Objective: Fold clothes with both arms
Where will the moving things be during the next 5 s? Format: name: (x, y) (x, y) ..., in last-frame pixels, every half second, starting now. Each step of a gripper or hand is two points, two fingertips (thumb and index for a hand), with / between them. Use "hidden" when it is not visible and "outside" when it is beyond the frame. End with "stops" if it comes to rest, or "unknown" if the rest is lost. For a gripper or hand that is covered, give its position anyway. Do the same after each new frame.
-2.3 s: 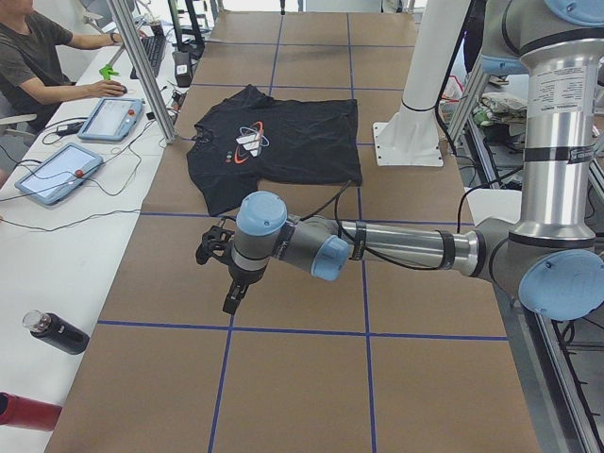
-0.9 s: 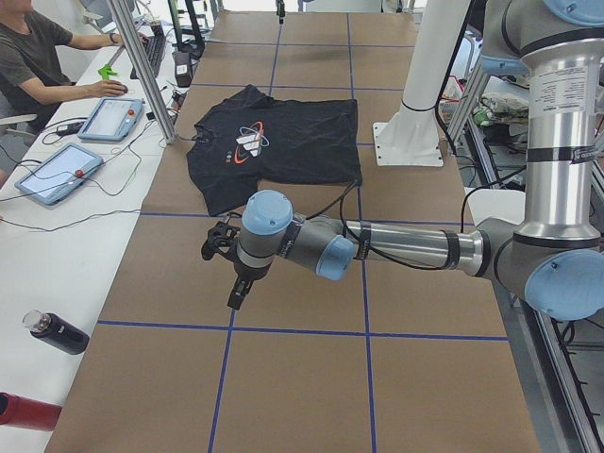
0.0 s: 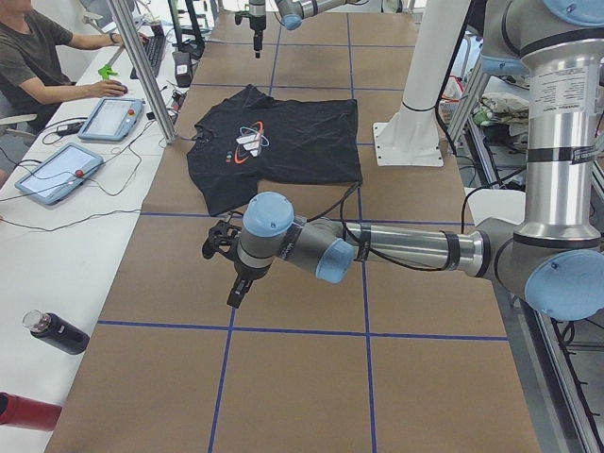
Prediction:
robot's right gripper: (254, 62)/(257, 55) (247, 73)/(253, 67) (250, 83)/(255, 76) (251, 85)/(255, 79) (250, 86)/(254, 80) (250, 87)/(254, 81) (250, 87)/(253, 82) (250, 87)/(253, 82) (250, 87)/(253, 83) (251, 86)/(251, 85) (249, 84)/(249, 84)

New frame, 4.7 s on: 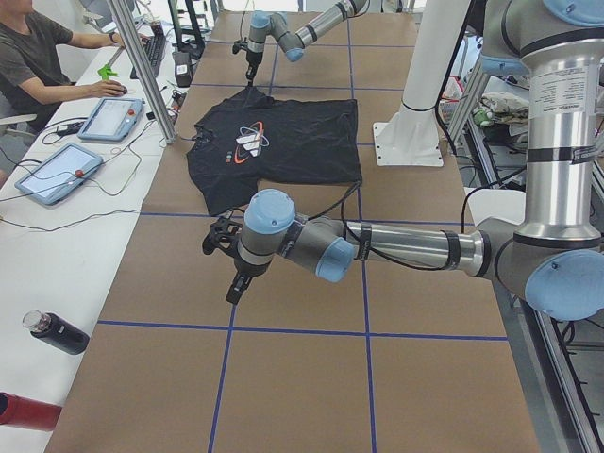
robot's left gripper: (235, 297)/(251, 268) (235, 296)/(251, 267) (234, 294)/(251, 265) (234, 293)/(251, 264) (231, 291)/(248, 262) (217, 258)/(234, 231) (207, 227)/(222, 205) (205, 224)/(215, 201) (208, 219)/(215, 200) (209, 217)/(214, 203) (207, 216)/(211, 204)
robot's right gripper: (250, 86)/(250, 86) (247, 84)/(248, 84) (245, 99)/(245, 99) (245, 111)/(245, 111) (245, 114)/(247, 112) (246, 108)/(253, 103) (261, 91)/(268, 86) (267, 85)/(273, 82) stops

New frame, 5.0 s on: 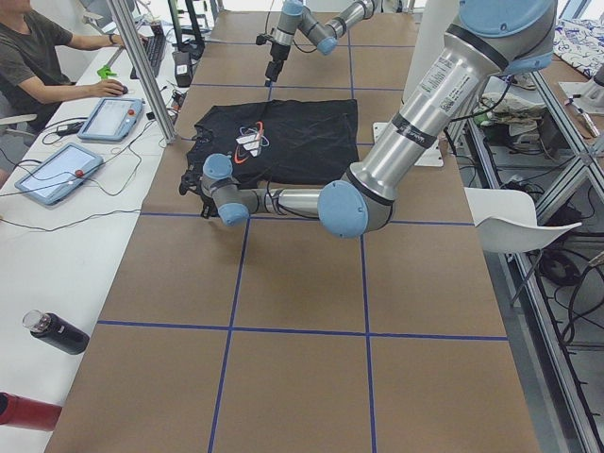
hand on the right: (138, 41)/(148, 39) (138, 41)/(148, 39) (138, 41)/(148, 39) (138, 41)/(148, 39) (138, 41)/(148, 39) (137, 41)/(147, 40) (131, 48)/(141, 48) (125, 55)/(134, 56) (121, 60)/(129, 63) stops
robot's left gripper: (207, 216)/(211, 204) (209, 216)/(213, 206) (210, 217)/(213, 208) (211, 214)/(212, 212) (212, 201)/(212, 201) (218, 166)/(218, 166) (221, 148)/(221, 148) (228, 146)/(228, 146) (235, 142)/(235, 142) (242, 143)/(241, 129) (250, 140)/(250, 122)
robot's right gripper: (267, 87)/(273, 82) (267, 87)/(273, 83) (267, 87)/(273, 83) (267, 86)/(273, 82) (266, 85)/(272, 81) (264, 83)/(271, 79) (264, 83)/(271, 79) (264, 83)/(271, 79) (264, 83)/(271, 79) (267, 83)/(275, 79) (296, 84)/(306, 81)

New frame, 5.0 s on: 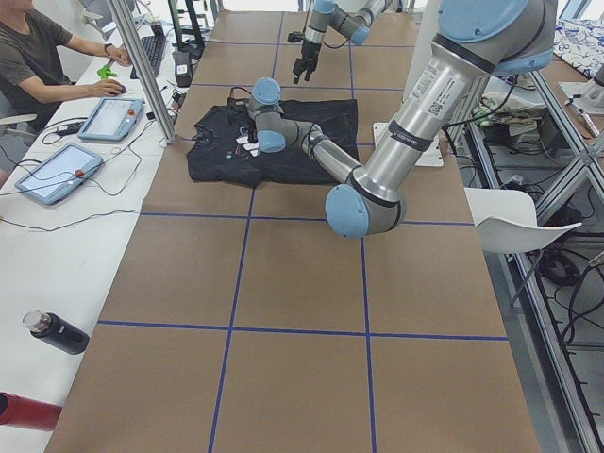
hand on the left: (116, 85)/(126, 89) (116, 85)/(126, 89) (116, 85)/(126, 90) (116, 85)/(126, 90) (116, 85)/(126, 90) (116, 83)/(125, 88) (114, 71)/(123, 76) (112, 59)/(121, 64) (110, 50)/(119, 55) (110, 49)/(118, 53) (104, 46)/(112, 50)
hand on the right: (121, 61)/(129, 64) (121, 62)/(129, 65) (121, 62)/(129, 65) (121, 62)/(129, 65) (121, 62)/(129, 65) (120, 62)/(129, 65) (117, 60)/(124, 64) (114, 58)/(120, 64) (111, 57)/(117, 63) (111, 56)/(117, 61) (108, 51)/(113, 50)
robot's left gripper: (250, 140)/(250, 122) (251, 146)/(251, 129) (252, 151)/(252, 133) (252, 151)/(252, 134) (252, 151)/(252, 134) (251, 153)/(251, 135) (251, 153)/(251, 136) (253, 151)/(253, 133) (281, 147)/(279, 128) (330, 152)/(324, 132) (353, 170)/(348, 152)
robot's right gripper: (297, 84)/(307, 82) (335, 98)/(343, 94) (349, 101)/(355, 96) (350, 103)/(356, 98) (352, 104)/(357, 99) (353, 105)/(357, 100) (355, 103)/(356, 102) (357, 98)/(357, 98) (364, 94)/(364, 94) stops

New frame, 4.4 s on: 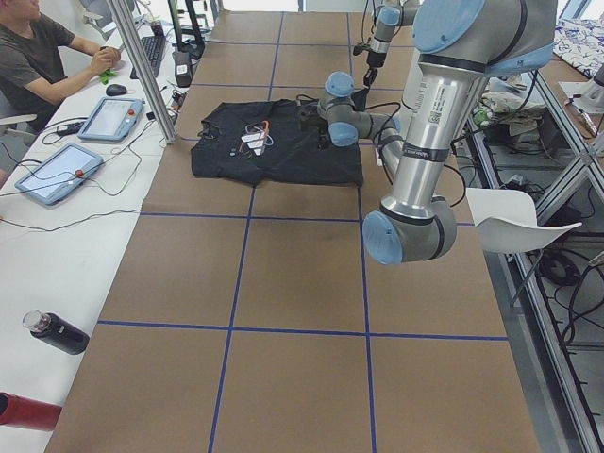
hand on the left: (110, 49)/(119, 54) (105, 46)/(113, 50) (99, 43)/(107, 46) (100, 44)/(108, 48) (104, 46)/(113, 52) (105, 47)/(115, 54) (104, 48)/(113, 54) (103, 48)/(110, 54) (104, 50)/(112, 56) (108, 54)/(116, 59) (106, 58)/(115, 62)
hand on the right: (111, 57)/(117, 62) (108, 51)/(114, 51) (105, 46)/(110, 40) (107, 44)/(114, 38) (112, 43)/(120, 39) (114, 44)/(122, 43) (112, 47)/(118, 50) (110, 50)/(115, 57) stops
robot's left gripper: (325, 149)/(319, 129) (352, 168)/(347, 150) (355, 174)/(353, 157) (352, 185)/(351, 169) (353, 186)/(353, 172) (354, 182)/(355, 170) (355, 183)/(355, 173) (354, 184)/(355, 174) (354, 183)/(354, 178) (355, 179)/(355, 179) (357, 166)/(357, 166)

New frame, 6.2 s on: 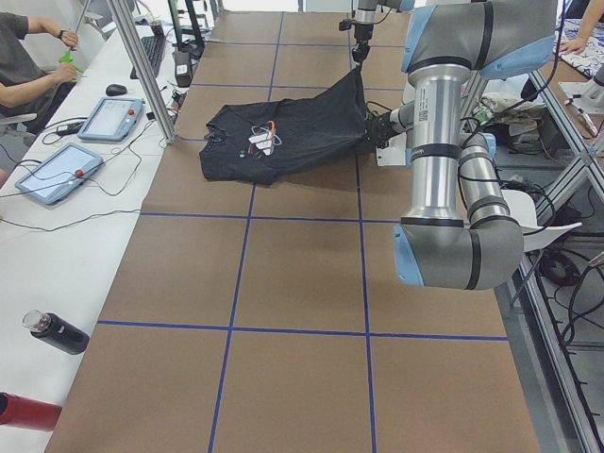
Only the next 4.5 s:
black printed T-shirt: (288, 135) (280, 136) (270, 136) (260, 137) (253, 138) stops
green-handled reacher tool: (75, 33) (46, 30) (39, 29) (31, 28) (50, 91) (83, 141) (85, 144) stops
hand on the left: (70, 66)/(76, 73) (52, 72)/(61, 78) (47, 71)/(56, 77) (42, 70)/(51, 76) (36, 82)/(44, 89) (52, 90)/(58, 97) (47, 99)/(53, 107) (40, 110)/(46, 116) (36, 114)/(42, 121) (36, 113)/(42, 120)
hand on the right: (75, 40)/(75, 48) (46, 38)/(47, 48) (37, 36)/(36, 46) (29, 34)/(26, 44) (73, 74)/(71, 84) (80, 76)/(82, 83) (72, 74)/(75, 81) (61, 73)/(66, 78) (56, 70)/(63, 75) (56, 66)/(64, 71)
robot's left gripper: (363, 137)/(363, 137) (345, 127)/(345, 127) (302, 141)/(302, 141) (259, 150)/(259, 150) (231, 160)/(231, 160) (219, 166)/(219, 166) (205, 173)/(204, 171) (198, 174)/(189, 153) (198, 164)/(189, 140) (200, 162)/(190, 138)
robot's right gripper: (359, 72)/(359, 72) (337, 71)/(337, 71) (299, 61)/(300, 61) (270, 63)/(271, 63) (254, 71)/(254, 71) (247, 76)/(247, 75) (234, 83)/(239, 81) (238, 86)/(252, 82) (267, 91)/(280, 88) (278, 95)/(290, 93)

